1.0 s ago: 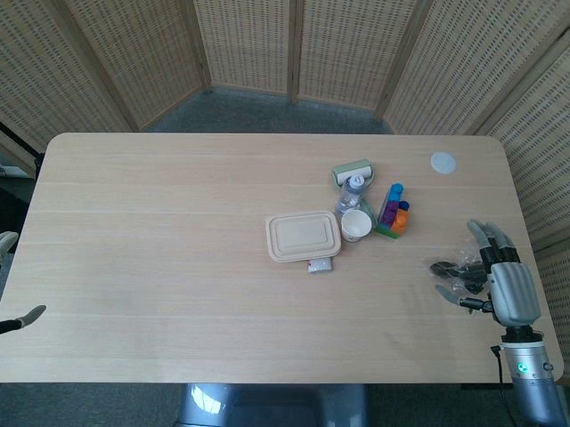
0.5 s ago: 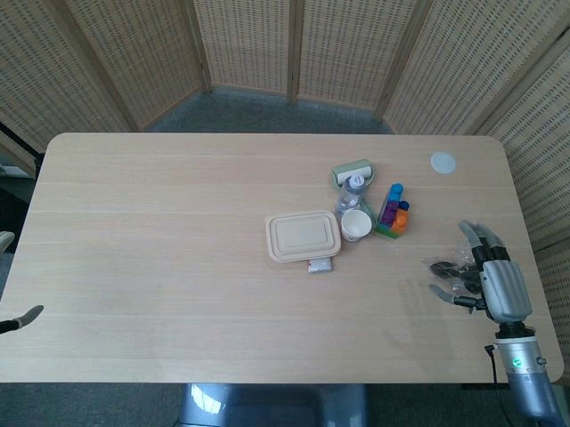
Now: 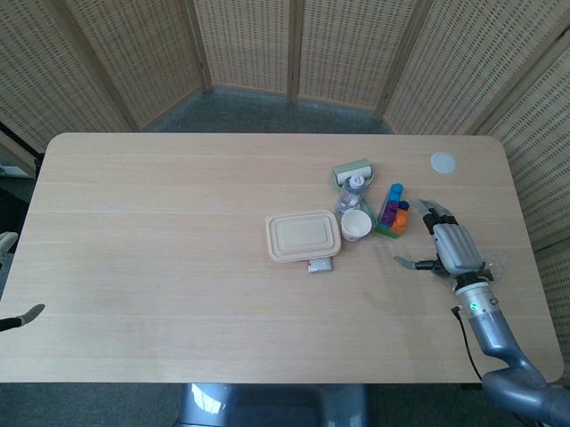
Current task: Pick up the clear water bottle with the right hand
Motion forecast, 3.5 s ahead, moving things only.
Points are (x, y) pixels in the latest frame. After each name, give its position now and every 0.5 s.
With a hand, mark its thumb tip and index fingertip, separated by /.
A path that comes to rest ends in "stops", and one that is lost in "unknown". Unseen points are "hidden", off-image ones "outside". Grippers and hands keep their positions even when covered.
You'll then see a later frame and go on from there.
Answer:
clear water bottle: (350, 197) (350, 197) (350, 197) (350, 197) (349, 199) (347, 205) (349, 196) (361, 147)
right robot hand: (395, 258)/(412, 200) (377, 229)/(392, 177) (355, 212)/(373, 161) (341, 208)/(358, 156) (337, 207)/(352, 162) (334, 205)/(343, 185) (337, 197)/(344, 179) (344, 155)/(355, 125)

